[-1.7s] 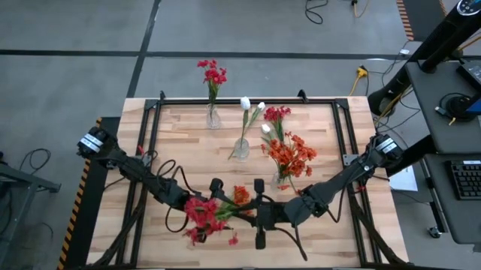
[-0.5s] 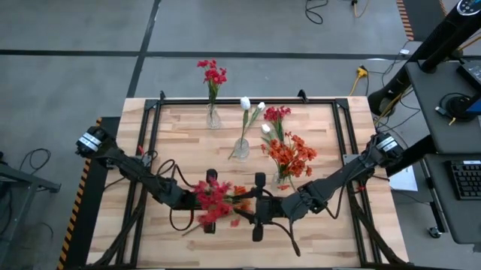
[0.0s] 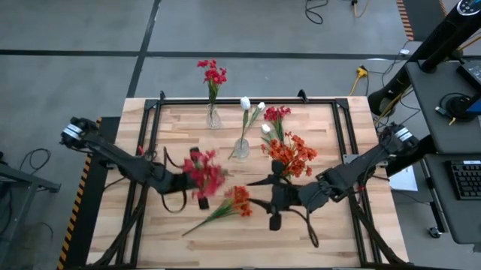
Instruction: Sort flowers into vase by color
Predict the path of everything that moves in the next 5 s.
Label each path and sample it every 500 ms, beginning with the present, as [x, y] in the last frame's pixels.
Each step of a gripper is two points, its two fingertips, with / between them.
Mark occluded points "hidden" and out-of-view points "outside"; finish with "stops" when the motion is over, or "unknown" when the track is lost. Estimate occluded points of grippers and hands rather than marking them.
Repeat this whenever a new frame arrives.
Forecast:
red flower bunch: [204, 174] [197, 125] [190, 75] [198, 70] [201, 70] [201, 71] [201, 73] [201, 74] [201, 76] stops
robot's left gripper: [227, 169]/[227, 169] [210, 114]/[210, 114] [205, 90]/[205, 90] [208, 85]/[208, 85] [210, 86]/[210, 86] [210, 87]/[210, 87] [210, 87]/[210, 87] [211, 90]/[211, 90] stops
robot's right gripper: [247, 196]/[248, 184] [258, 170]/[259, 159] [259, 161]/[262, 151] stops

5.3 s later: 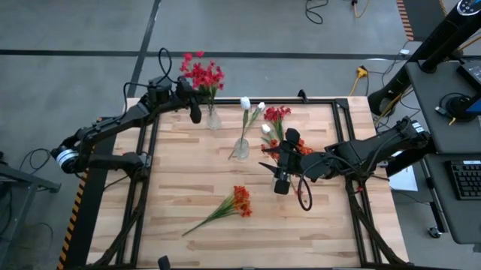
red flower bunch: [201, 79] [203, 80] [204, 81] [204, 81] [204, 82] [204, 83] [205, 83] [206, 85] stops

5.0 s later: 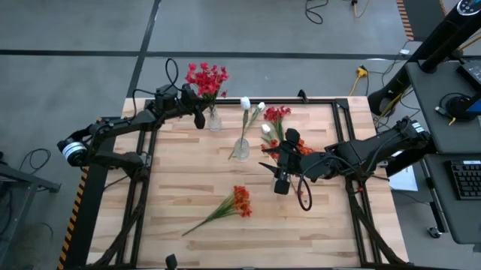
robot's left gripper: [214, 101]/[214, 101] [213, 103]/[213, 103] [213, 104]/[213, 104] [213, 105]/[213, 105] [214, 107]/[214, 107] [214, 107]/[214, 107] [213, 104]/[215, 109] [212, 104]/[215, 109] stops

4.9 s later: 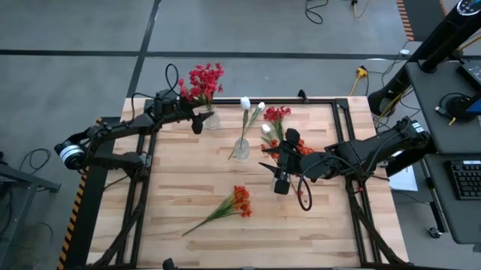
robot's left gripper: [209, 103]/[213, 112] [208, 104]/[213, 113] [204, 107]/[209, 116] [198, 116]/[203, 124] [195, 122]/[200, 131] [200, 134]/[205, 145] [201, 139]/[206, 150] [201, 138]/[206, 149] [199, 134]/[205, 145] stops
robot's right gripper: [259, 162]/[262, 151] [259, 162]/[262, 151] [259, 162]/[262, 151] [259, 162]/[262, 151] [260, 162]/[262, 151] [272, 160]/[274, 149] [303, 122]/[310, 115] [310, 125]/[314, 122] [319, 149]/[323, 147] [325, 161]/[328, 159] [322, 155]/[326, 154]

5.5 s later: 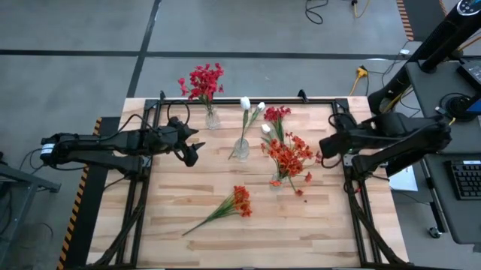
white tulip: [278, 155] [278, 155] [278, 155] [278, 155] [278, 155] [278, 155] [278, 155] [278, 155] [277, 157] [276, 163] [274, 169]
robot's right gripper: [327, 141]/[330, 140] [336, 167]/[337, 166] [330, 189]/[330, 189] [306, 180]/[306, 180] [302, 176]/[302, 176] [295, 181]/[296, 179] [291, 183]/[295, 176] [291, 184]/[294, 180] [295, 186]/[296, 185] [296, 188]/[296, 188] [303, 195]/[303, 195]

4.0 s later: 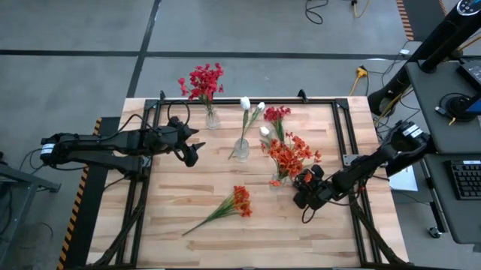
white tulip: [277, 157] [276, 163] [274, 169] [275, 173] [276, 174] stops
robot's right gripper: [295, 186]/[296, 185] [296, 188]/[296, 188] [303, 195]/[303, 195] [314, 205]/[314, 205] [315, 205]/[317, 202] [300, 194]/[304, 186] [292, 187]/[295, 181] [289, 185]/[292, 179] stops

